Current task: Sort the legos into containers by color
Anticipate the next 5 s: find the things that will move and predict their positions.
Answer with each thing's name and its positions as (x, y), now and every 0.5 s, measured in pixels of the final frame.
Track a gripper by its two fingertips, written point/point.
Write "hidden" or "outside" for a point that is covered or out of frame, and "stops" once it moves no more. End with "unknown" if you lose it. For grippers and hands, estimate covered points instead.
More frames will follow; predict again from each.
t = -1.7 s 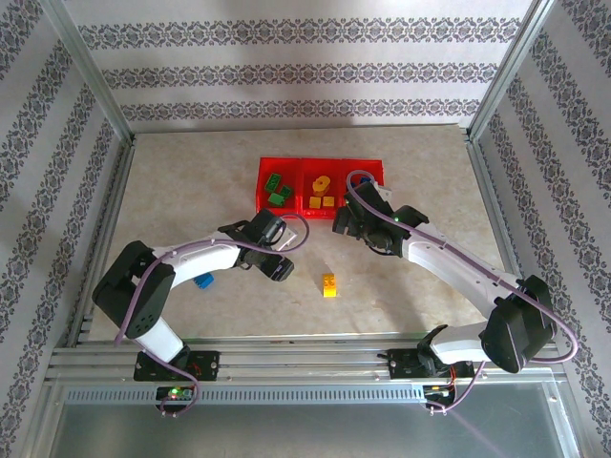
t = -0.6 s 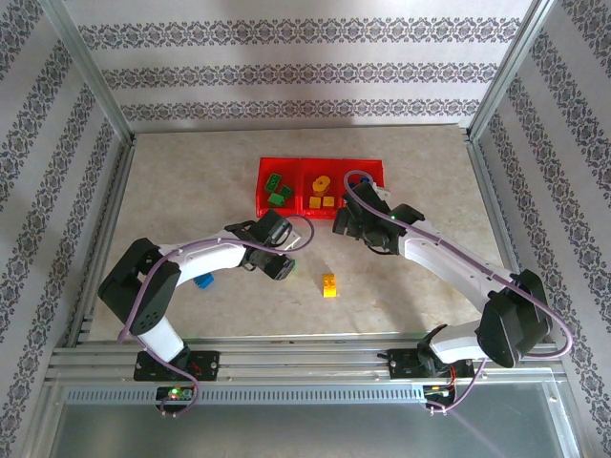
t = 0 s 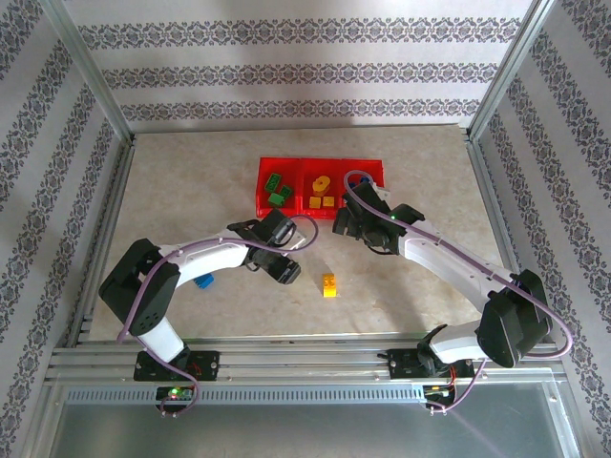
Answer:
robot's left gripper: (278, 262)/(293, 275) (276, 263)/(292, 278) (280, 263)/(287, 270) (284, 239)/(291, 244) (284, 183)/(293, 186) (275, 180)/(283, 181) (279, 179)/(289, 180) (273, 179)/(289, 180) (240, 182)/(274, 181) (208, 209)/(242, 202) (198, 229)/(232, 221)
robot's right gripper: (344, 223)/(378, 232) (344, 222)/(378, 231) (345, 221)/(379, 231) (345, 223)/(379, 233) (349, 226)/(383, 236) (346, 236)/(380, 245) (331, 257)/(365, 262) (322, 274)/(355, 277) (318, 288)/(347, 290) (318, 288)/(341, 289) (320, 286)/(338, 286)

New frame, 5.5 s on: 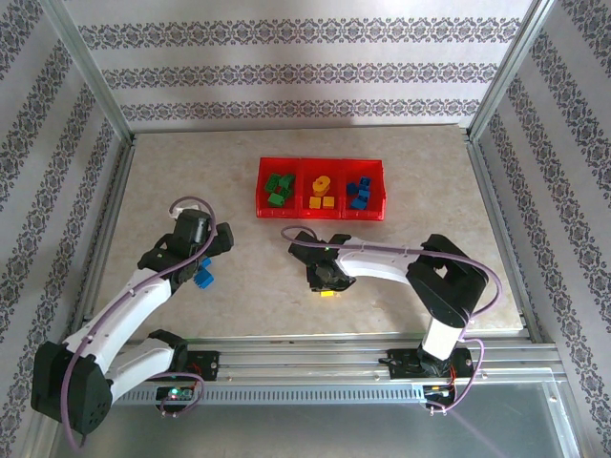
yellow lego brick: (327, 285) (327, 251) hidden (321, 185) (314, 191) (309, 193) stops
blue lego brick: (201, 260) (201, 260) (201, 260) (201, 260) (201, 260) hidden hidden hidden hidden hidden (181, 261)
robot's left gripper: (188, 240)/(222, 232) (182, 240)/(217, 230) (178, 245)/(213, 234) (179, 248)/(214, 237) (180, 249)/(215, 239) (183, 254)/(217, 243) (181, 263)/(214, 252) (181, 265)/(213, 254) (179, 272)/(212, 264) (168, 269)/(198, 257) (174, 266)/(191, 258)
robot's right gripper: (321, 284)/(331, 284) (322, 249)/(331, 249) (328, 188)/(336, 189) (318, 183)/(326, 183) (310, 182)/(321, 183) (307, 181)/(323, 182) (314, 184)/(337, 185) (328, 193)/(362, 198) (338, 189)/(372, 197) stops

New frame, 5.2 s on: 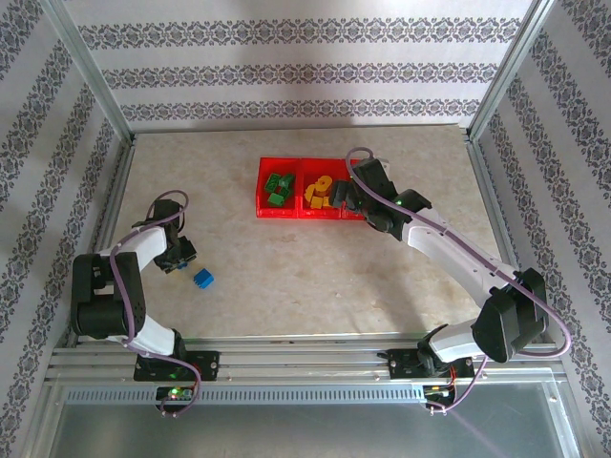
blue lego brick: (181, 261) (181, 260) hidden hidden hidden hidden (361, 183) (366, 176) stops
robot's left gripper: (176, 264)/(187, 258) (178, 262)/(186, 257) (198, 238)/(208, 234) (279, 202)/(289, 200) (333, 170)/(342, 170) (351, 165)/(361, 165) (349, 167)/(364, 168) (324, 157)/(347, 159) (236, 184)/(269, 175) (162, 230)/(191, 209) (142, 261)/(165, 234)
robot's right gripper: (340, 192)/(374, 200) (343, 193)/(377, 201) (348, 202)/(383, 211) (378, 208)/(414, 221) (402, 213)/(438, 229) (403, 213)/(439, 230) (404, 213)/(440, 230) (392, 214)/(428, 228) (359, 219)/(395, 227) (289, 227)/(324, 224) (230, 258)/(261, 244)

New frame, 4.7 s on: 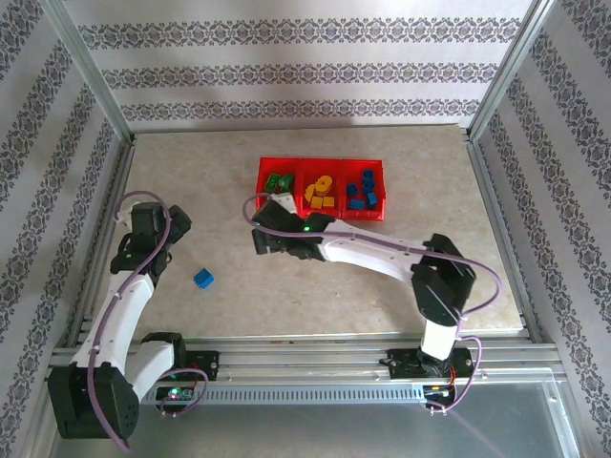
robot's left gripper: (149, 239)/(176, 216) (141, 266)/(163, 238) (136, 268)/(157, 239) (136, 269)/(158, 241) (138, 272)/(159, 243) (139, 272)/(160, 243) (139, 272)/(160, 243) (141, 271)/(162, 243) (142, 270)/(162, 242) (147, 269)/(168, 242) (154, 268)/(176, 242)
robot's right gripper: (264, 237)/(298, 230) (211, 268)/(240, 250) (196, 283)/(220, 263) (197, 288)/(217, 269) (201, 282)/(215, 270) (215, 276)/(225, 268) (264, 238)/(275, 232) (325, 204)/(338, 203) (355, 185)/(367, 187) (354, 180)/(366, 182) (351, 169)/(367, 172)

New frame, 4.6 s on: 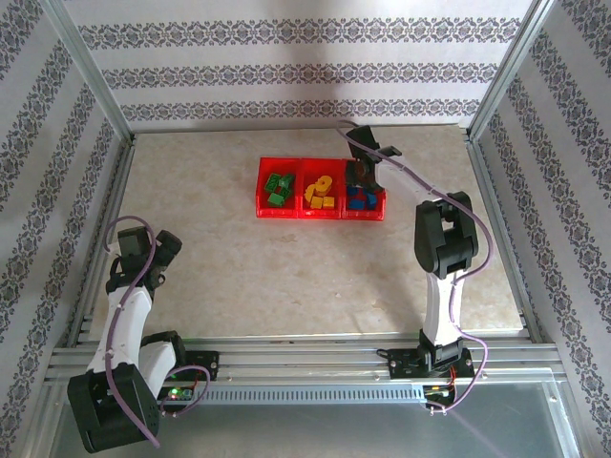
robot's left gripper: (148, 269)/(169, 242) (155, 268)/(177, 242) (155, 267)/(178, 242) (152, 261)/(176, 238) (145, 246)/(171, 224) (144, 233)/(174, 218) (153, 228)/(187, 223) (168, 222)/(202, 223) (166, 220)/(200, 220) (167, 216)/(201, 216) (185, 218)/(217, 220)
robot's right gripper: (355, 180)/(367, 182) (350, 167)/(367, 170) (351, 172)/(371, 175) (369, 182)/(397, 188) (401, 197)/(437, 207) (419, 209)/(455, 220) (413, 210)/(448, 218) (413, 210)/(447, 218) (414, 213)/(448, 220) (400, 213)/(432, 216) (400, 209)/(432, 212)

